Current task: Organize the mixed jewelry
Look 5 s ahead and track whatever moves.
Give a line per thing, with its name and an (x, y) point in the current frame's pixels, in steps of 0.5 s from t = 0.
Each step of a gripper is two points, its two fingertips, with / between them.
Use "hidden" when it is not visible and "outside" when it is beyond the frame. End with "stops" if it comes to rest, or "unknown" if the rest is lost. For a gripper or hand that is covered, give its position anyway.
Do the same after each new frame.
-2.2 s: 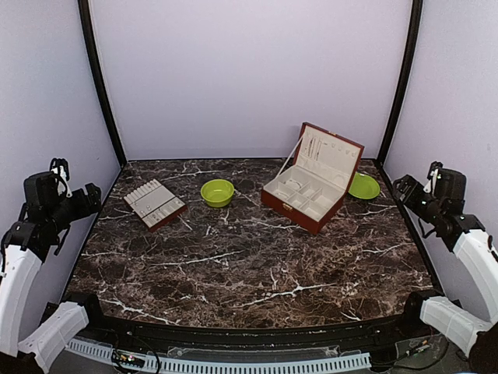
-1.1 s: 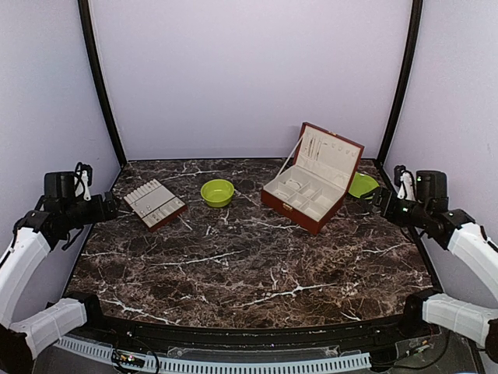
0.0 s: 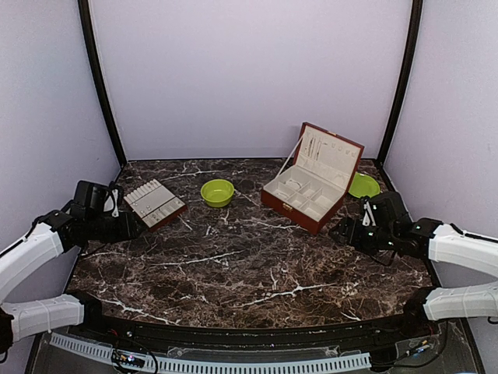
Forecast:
thin chain bracelet: (348, 288) (348, 288) (348, 288) hidden hidden hidden hidden hidden (318, 260) (316, 244) (312, 218)
robot's left gripper: (132, 230)/(144, 227) (140, 257)/(152, 253) (141, 256)/(152, 251) (141, 252)/(153, 247) (139, 251)/(151, 246) (138, 246)/(150, 241) (136, 226)/(148, 222) (129, 205)/(141, 202) (99, 197)/(119, 195) (96, 199)/(119, 197) (94, 199)/(117, 196)
robot's right gripper: (330, 232)/(350, 241) (334, 239)/(354, 246) (334, 268)/(349, 272) (335, 289)/(345, 290) (336, 292)/(345, 292) (337, 291)/(340, 291) (332, 283)/(333, 283) (322, 267)/(323, 267) (317, 252)/(318, 252) (318, 231)/(319, 231) (319, 196)/(319, 196)

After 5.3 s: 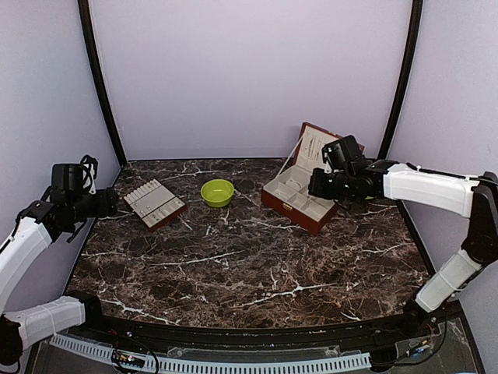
red jewelry box: (313, 181) (313, 181) (313, 181) (313, 181) (313, 181) (313, 181) (313, 181) (313, 181) (313, 181) (301, 178) (297, 179)
thin chain bracelet: (309, 201) (301, 197) (296, 200) (295, 203) (296, 203) (296, 203) (296, 203) (296, 203) (296, 203) (296, 206) (297, 209)
robot's left gripper: (95, 199)/(118, 197) (93, 199)/(116, 197) (93, 200)/(116, 198) (92, 200)/(116, 198) (94, 200)/(119, 199) (112, 203)/(134, 203) (124, 219)/(144, 217) (122, 225)/(141, 221) stops
robot's right gripper: (311, 187)/(311, 187) (300, 183)/(301, 183) (297, 190)/(297, 190) (297, 197)/(298, 197) (295, 195)/(304, 197) (304, 175)/(313, 178) (331, 210)/(345, 214) (324, 213)/(341, 218) (321, 214)/(333, 217) (328, 208)/(331, 209) (324, 200)/(335, 201)

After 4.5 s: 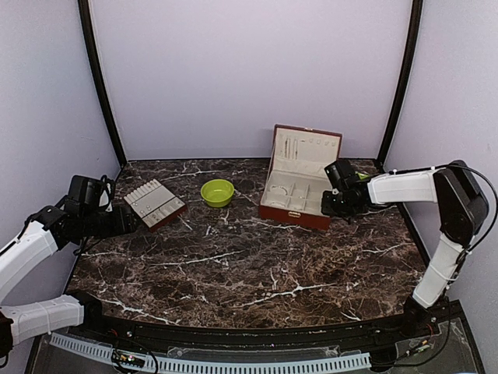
cream jewelry tray: (155, 205) (155, 205) (155, 205) (155, 205) (155, 205) (155, 205) (155, 206) (158, 211) (174, 221) (207, 235) (220, 248)
robot's left gripper: (120, 225)/(140, 220) (121, 225)/(140, 220) (139, 226)/(156, 223) (153, 218)/(165, 219) (153, 224)/(165, 225) (149, 222)/(162, 223) (153, 225)/(166, 226) (165, 230)/(177, 230) (189, 238)/(202, 241) (227, 260)/(240, 264) (246, 281)/(260, 285)
robot's right gripper: (328, 208)/(331, 209) (324, 200)/(335, 201) (333, 184)/(348, 188) (344, 185)/(360, 190) (345, 191)/(362, 196) (346, 194)/(363, 199) (347, 197)/(364, 202) (348, 196)/(365, 202) stops

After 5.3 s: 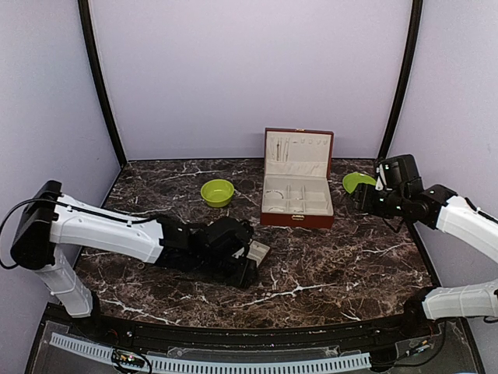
robot's left gripper: (238, 271)/(257, 276) (167, 241)/(184, 240) (133, 254)/(146, 251) (132, 265)/(142, 263) (137, 264)/(143, 262) (144, 266)/(150, 264) (149, 267)/(157, 265) (144, 261)/(154, 261) (145, 263)/(154, 263) (146, 257)/(154, 257) (147, 261)/(154, 261)
robot's right gripper: (350, 197)/(369, 203) (346, 196)/(364, 201) (341, 197)/(358, 202) (340, 198)/(357, 204) (341, 198)/(358, 205) (341, 200)/(358, 207) stops

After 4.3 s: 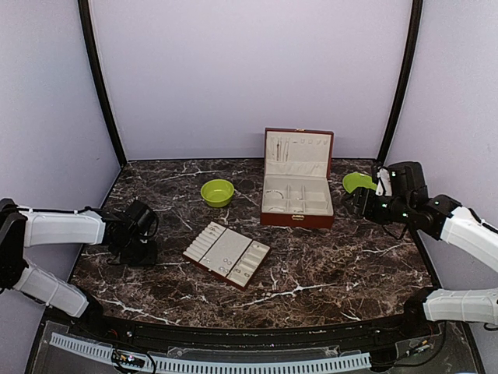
robot's left gripper: (145, 262)/(155, 262) (147, 257)/(154, 257) (147, 263)/(154, 263) (145, 264)/(153, 264) (143, 269)/(150, 268) (155, 268)/(163, 268) (157, 262)/(163, 261) (159, 262)/(159, 262) (168, 260)/(168, 260) (196, 245)/(197, 245) (209, 243)/(211, 242)
robot's right gripper: (343, 201)/(360, 208) (343, 201)/(359, 208) (343, 201)/(359, 208) (343, 203)/(359, 210) (343, 203)/(360, 211) (343, 204)/(360, 212) (344, 204)/(361, 211) (343, 205)/(360, 212) (343, 205)/(360, 213) (311, 212)/(328, 216) (279, 224)/(296, 226)

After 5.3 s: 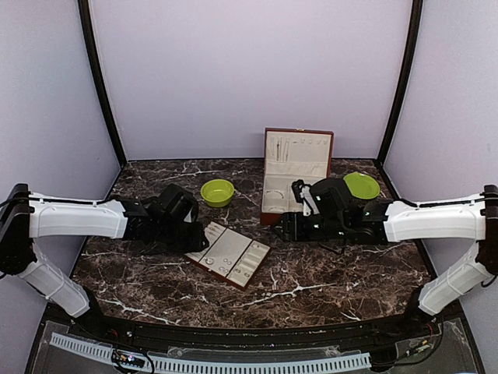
silver ring: (209, 261) (209, 261) (209, 261) (209, 261) hidden hidden hidden hidden (207, 259) (214, 251) (222, 241)
robot's left gripper: (202, 245)/(208, 245) (198, 247)/(207, 247) (168, 209)/(177, 208) (160, 216)/(169, 217) (160, 214)/(169, 216) (160, 214)/(169, 216) (160, 214)/(169, 216) (160, 214)/(169, 216) (162, 213)/(171, 215) (188, 224)/(200, 221) (212, 235)/(222, 230)
robot's right gripper: (271, 228)/(289, 229) (244, 231)/(258, 228) (220, 248)/(231, 243) (212, 257)/(220, 254) (212, 258)/(218, 255) (211, 259)/(216, 257) (213, 258)/(214, 258) (214, 258)/(214, 258) (211, 245)/(211, 245) (228, 239)/(228, 239) (231, 231)/(231, 231)

